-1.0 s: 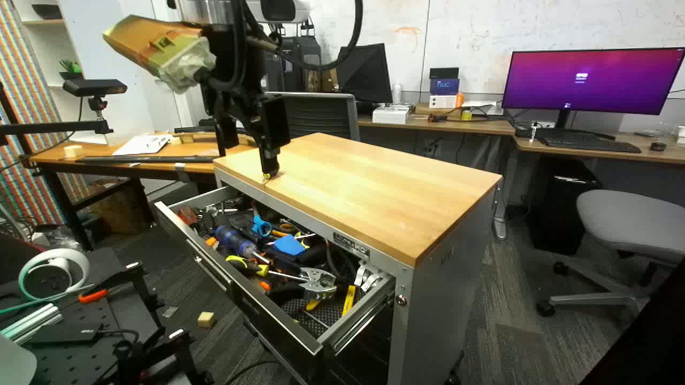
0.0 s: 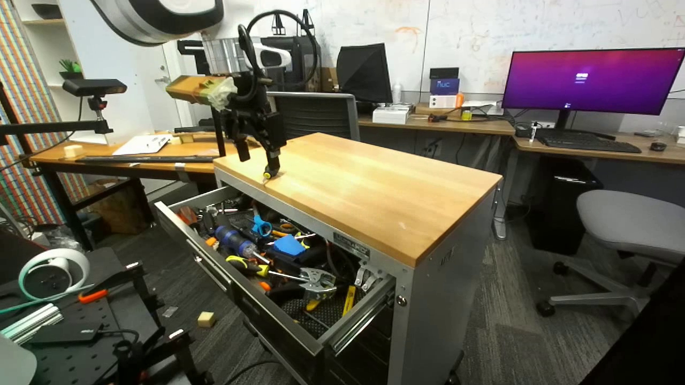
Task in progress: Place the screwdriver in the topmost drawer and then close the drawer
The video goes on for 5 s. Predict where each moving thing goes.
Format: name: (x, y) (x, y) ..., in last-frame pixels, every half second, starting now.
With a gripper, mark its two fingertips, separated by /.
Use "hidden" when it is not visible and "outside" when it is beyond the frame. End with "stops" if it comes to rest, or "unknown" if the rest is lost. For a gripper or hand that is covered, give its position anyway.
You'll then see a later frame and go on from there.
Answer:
black and yellow screwdriver: (271, 171) (271, 171) (271, 171) (271, 171) (268, 172) (258, 174) (236, 181) (224, 192) (229, 206) (235, 216) (236, 217)
gripper: (275, 169)/(247, 162) (276, 167)/(251, 164) (281, 173)/(258, 169) (276, 175)/(266, 174) (274, 176)/(264, 174) (264, 179)/(254, 178) (243, 181)/(232, 179) (229, 196)/(218, 195) (241, 195)/(222, 194) (230, 220)/(202, 216) (175, 251)/(163, 240)

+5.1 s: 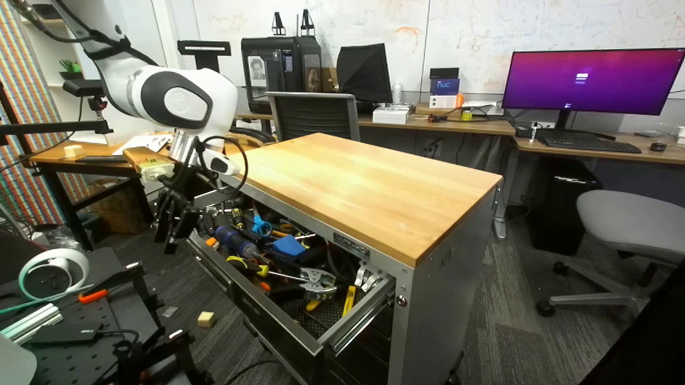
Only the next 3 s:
metal tool drawer: (271, 258) (272, 257) (305, 238) (326, 225) (337, 218) (344, 214) (344, 214)
gripper: (170, 254)/(160, 243) (187, 261)/(186, 260) (219, 240)/(219, 240) (242, 221)/(242, 221) (254, 217)/(254, 217) (265, 213)/(264, 213) (269, 207)/(258, 205)

